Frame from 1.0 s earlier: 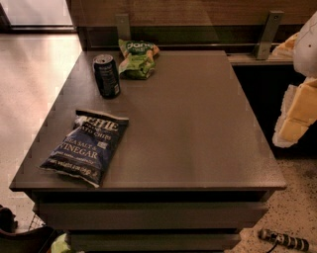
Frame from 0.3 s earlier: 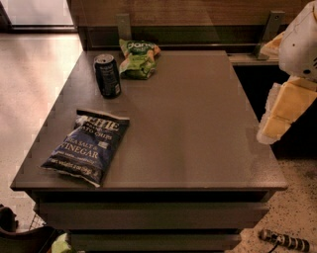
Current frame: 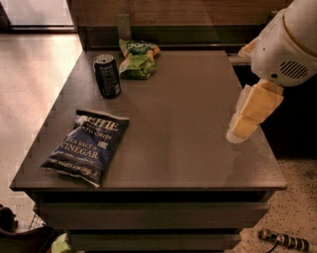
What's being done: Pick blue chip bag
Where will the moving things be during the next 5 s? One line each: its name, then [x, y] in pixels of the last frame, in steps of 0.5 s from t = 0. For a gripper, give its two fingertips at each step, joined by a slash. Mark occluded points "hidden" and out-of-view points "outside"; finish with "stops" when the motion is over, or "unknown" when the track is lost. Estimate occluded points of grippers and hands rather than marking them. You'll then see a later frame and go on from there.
blue chip bag: [87, 147] [87, 147] [87, 147] [87, 147] [87, 147] [87, 147] [87, 147] [82, 146] [76, 146] [73, 144] [72, 141]
robot gripper: [234, 139]/[240, 53] [185, 141]/[196, 58] [143, 146]/[158, 64] [118, 155]/[131, 73] [114, 157]/[127, 77] [101, 161]/[114, 91] [82, 169]/[101, 108] [73, 170]/[93, 117] [65, 171]/[85, 126] [65, 166]/[79, 137] [66, 159]/[74, 145]

